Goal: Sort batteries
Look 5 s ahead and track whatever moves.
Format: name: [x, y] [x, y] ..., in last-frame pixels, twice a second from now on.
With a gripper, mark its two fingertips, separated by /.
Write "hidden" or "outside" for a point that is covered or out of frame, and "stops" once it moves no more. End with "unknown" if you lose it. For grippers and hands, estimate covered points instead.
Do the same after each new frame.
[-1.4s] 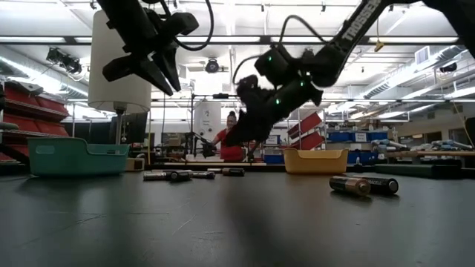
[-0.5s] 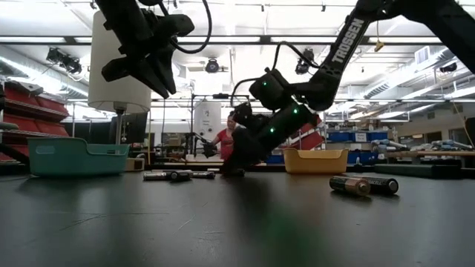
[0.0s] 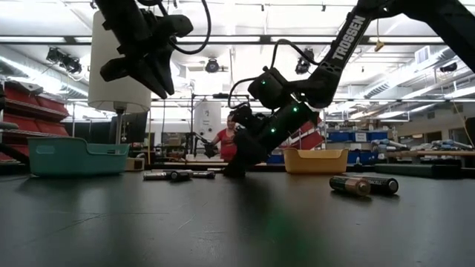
black and copper battery: [234, 173] [257, 157] [281, 142] [295, 133] hidden hidden hidden hidden hidden hidden hidden
left gripper: [165, 99]/[173, 94] [176, 90]/[183, 86] [186, 82]/[193, 77] [192, 77]/[200, 72] [191, 77]/[199, 72] [196, 66]/[203, 61] [208, 39]/[214, 31] [211, 26]/[215, 16] [210, 26]/[213, 15] [207, 28]/[211, 19] [206, 30]/[211, 19]
right gripper: [229, 177]/[225, 173] [254, 162]/[250, 158] [278, 147]/[275, 144] [293, 139]/[290, 135] [284, 135]/[281, 131] [276, 121]/[272, 118] [269, 95]/[266, 91] [352, 95]/[348, 73] [380, 142]/[375, 132] [369, 169]/[363, 163] [373, 196]/[364, 188]

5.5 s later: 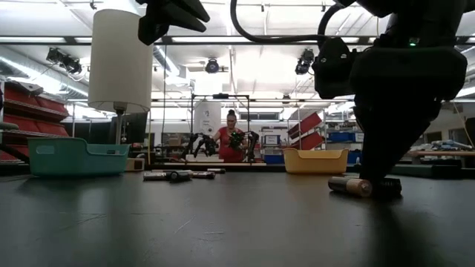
black Duracell battery: [377, 186] [359, 170] [323, 143] [317, 130] hidden hidden hidden hidden hidden hidden hidden
left gripper: [206, 30]/[209, 21] [205, 31]/[209, 22] [204, 34]/[208, 24] [201, 40]/[207, 33] [201, 39]/[207, 32] [204, 30]/[209, 21] [208, 14]/[213, 5] [206, 0]/[210, 0] stops
right gripper: [373, 197]/[366, 191] [356, 177]/[352, 172] [322, 147]/[318, 144] [315, 133]/[312, 131] [314, 127]/[308, 123] [312, 94]/[304, 83] [328, 98]/[315, 82] [364, 159]/[347, 145] [354, 169]/[336, 159] [352, 191]/[343, 184] [358, 196]/[353, 189]

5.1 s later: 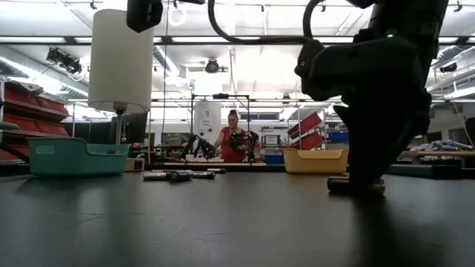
black and copper battery: [356, 185] [355, 184] [314, 143] [257, 93] [236, 53] [220, 24] [210, 13] [202, 4] [202, 4] [197, 12] [178, 35]
left gripper: [204, 3]/[207, 0] [203, 4]/[206, 0] [189, 28]/[194, 17] [183, 42]/[189, 34] [200, 22]/[202, 13] [209, 9]/[209, 0] [208, 8]/[208, 0] [207, 7]/[207, 0] [207, 6]/[207, 1] [202, 15]/[205, 10] [185, 40]/[191, 36]
right gripper: [359, 196]/[355, 189] [361, 191]/[358, 186] [319, 150]/[315, 145] [261, 99]/[258, 92] [237, 59]/[237, 51] [219, 30]/[221, 22] [210, 19]/[211, 11] [203, 10]/[204, 1] [204, 11]/[205, 1] [211, 18]/[213, 6] [227, 29]/[228, 18]

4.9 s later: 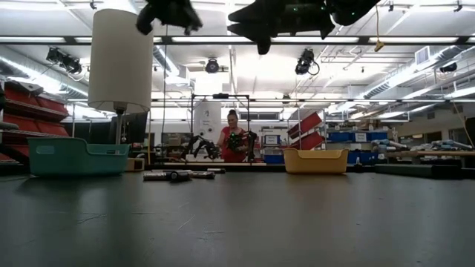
black and copper battery: [189, 27] [157, 58] [213, 41] [237, 35] [237, 35] [238, 36] [242, 41] [259, 70] [286, 107] [300, 133] [315, 143]
left gripper: [195, 30]/[201, 26] [164, 66]/[171, 63] [218, 46]/[224, 42] [239, 37]/[246, 32] [240, 37]/[247, 31] [240, 36]/[247, 29] [243, 40]/[250, 29] [241, 40]/[250, 29] [242, 39]/[252, 27] stops
right gripper: [227, 28]/[228, 17] [228, 34]/[230, 23] [233, 48]/[235, 36] [234, 51]/[236, 39] [233, 47]/[235, 36] [232, 42]/[234, 33] [234, 51]/[236, 44] [254, 81]/[253, 76] [286, 118]/[283, 113] [303, 143]/[300, 139] [320, 154]/[317, 150]

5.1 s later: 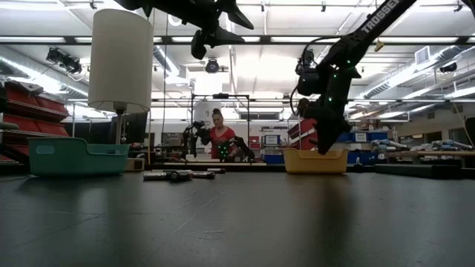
small dark battery: [180, 177] [180, 177] [180, 177] [180, 177] [180, 177] [180, 177] [180, 177] [180, 177] [196, 165] [228, 131] [262, 87]
left gripper: [246, 42]/[254, 29] [243, 50]/[252, 36] [191, 105]/[200, 95] [164, 136]/[174, 127] [174, 146]/[183, 138] [189, 146]/[206, 142] [176, 168]/[199, 168] [174, 177]/[196, 179] [192, 167]/[204, 168] [224, 134]/[234, 133] [258, 90]/[267, 89]
right gripper: [323, 155]/[320, 151] [326, 158]/[321, 154] [296, 121]/[293, 117] [249, 85]/[247, 80] [243, 99]/[241, 95] [249, 104]/[247, 99] [253, 99]/[250, 95] [256, 92]/[254, 88] [259, 83]/[256, 78] [262, 79]/[260, 74] [276, 76]/[275, 68]

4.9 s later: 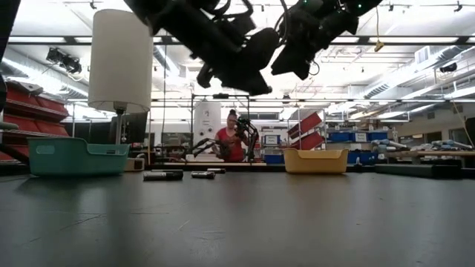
small dark battery: [262, 90] [263, 77] [268, 76] [269, 76] [271, 71] [273, 69] [272, 70] [284, 95] [307, 138] [313, 149] [314, 150]
left gripper: [258, 93]/[267, 91] [260, 80]/[267, 82] [265, 78]/[271, 80] [266, 78]/[272, 81] [269, 73]/[275, 75] [270, 70]/[276, 72] [265, 69]/[276, 74] [248, 89]/[264, 86] [223, 113]/[237, 105] [210, 119]/[223, 111] [201, 121]/[212, 112]
right gripper: [272, 74]/[271, 67] [289, 82]/[290, 73] [283, 77]/[284, 65] [273, 77]/[276, 65] [272, 77]/[274, 64] [271, 75]/[272, 65] [270, 73]/[272, 67] [283, 97]/[281, 91] [307, 138]/[304, 134] [313, 148]/[310, 144] [314, 150]/[311, 146]

